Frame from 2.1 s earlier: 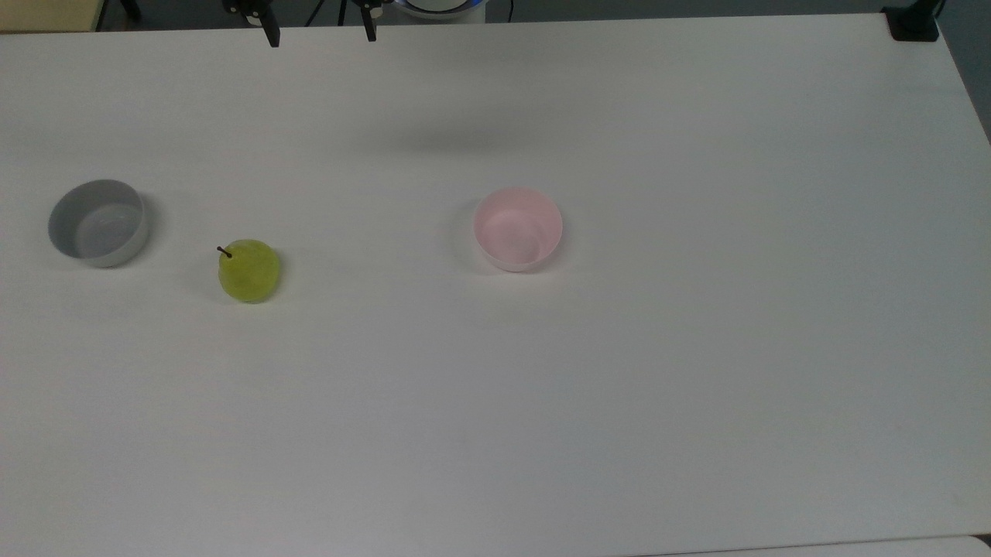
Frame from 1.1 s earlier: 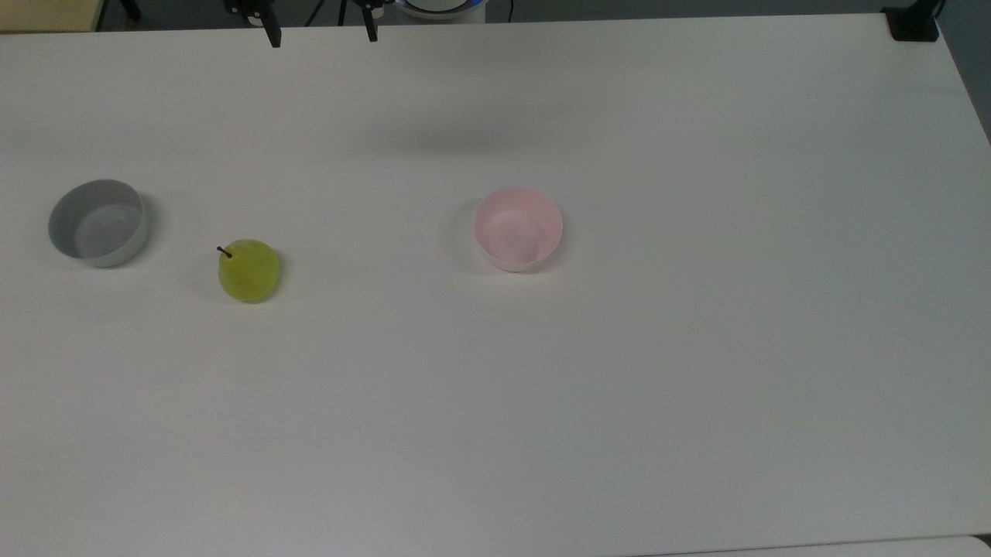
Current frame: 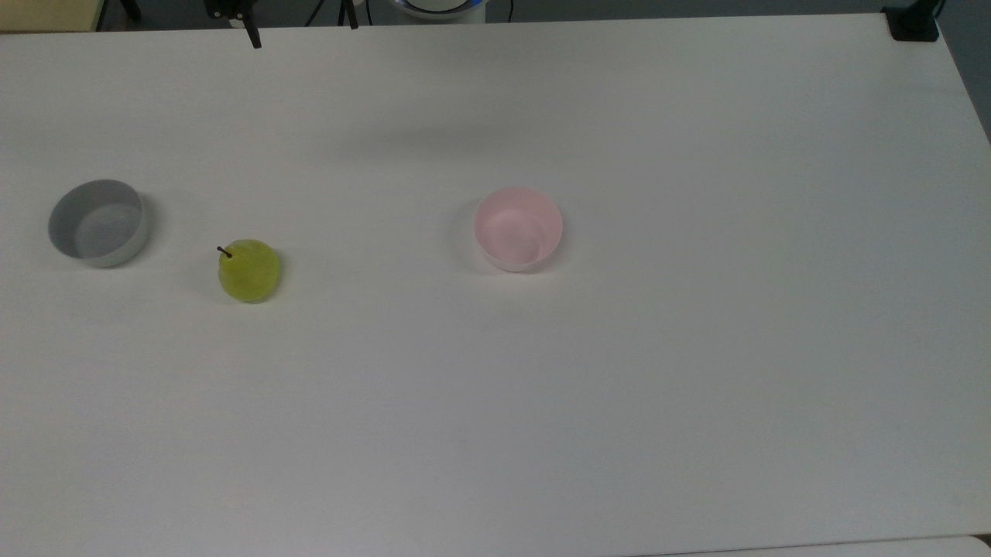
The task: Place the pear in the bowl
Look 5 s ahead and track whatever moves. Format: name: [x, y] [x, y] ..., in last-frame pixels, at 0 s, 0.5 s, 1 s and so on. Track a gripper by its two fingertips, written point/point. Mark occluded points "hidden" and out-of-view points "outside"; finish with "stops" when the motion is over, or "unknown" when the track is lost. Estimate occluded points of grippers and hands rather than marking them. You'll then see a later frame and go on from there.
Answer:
green pear: [249, 271] [249, 271] [249, 271] [249, 271] [249, 271] [249, 271] [249, 271] [248, 273] [248, 265] [241, 197] [264, 128]
gripper: [264, 45]/[353, 29] [233, 47]/[321, 26] [218, 80]/[307, 64] [158, 130]/[248, 130] [150, 208]/[234, 211] [174, 247]/[252, 250] [202, 265]/[274, 266] [217, 279]/[268, 279] [218, 270]/[269, 270] [208, 200]/[264, 199] [234, 109]/[294, 105]

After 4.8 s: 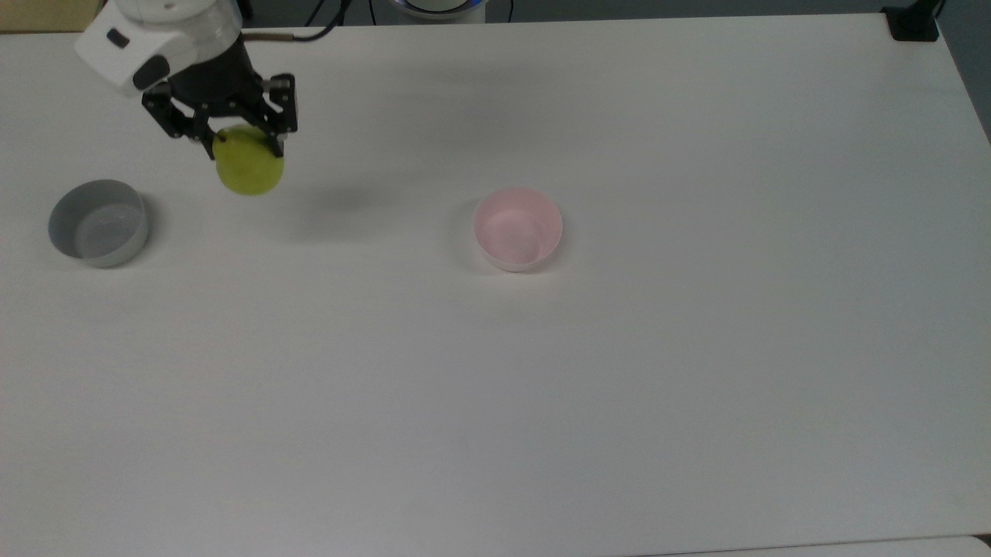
green pear: [248, 159] [282, 91] [372, 76] [462, 118] [505, 179] [520, 217] [522, 232] stops
gripper: [219, 157]/[277, 155] [247, 68]/[309, 62] [343, 72]/[403, 63] [438, 126]/[493, 118] [482, 189]/[532, 180] [502, 227]/[549, 217] [503, 242]/[548, 233] [491, 241]/[555, 228] [474, 212]/[545, 207] [400, 128]/[478, 132] [306, 41]/[389, 55]

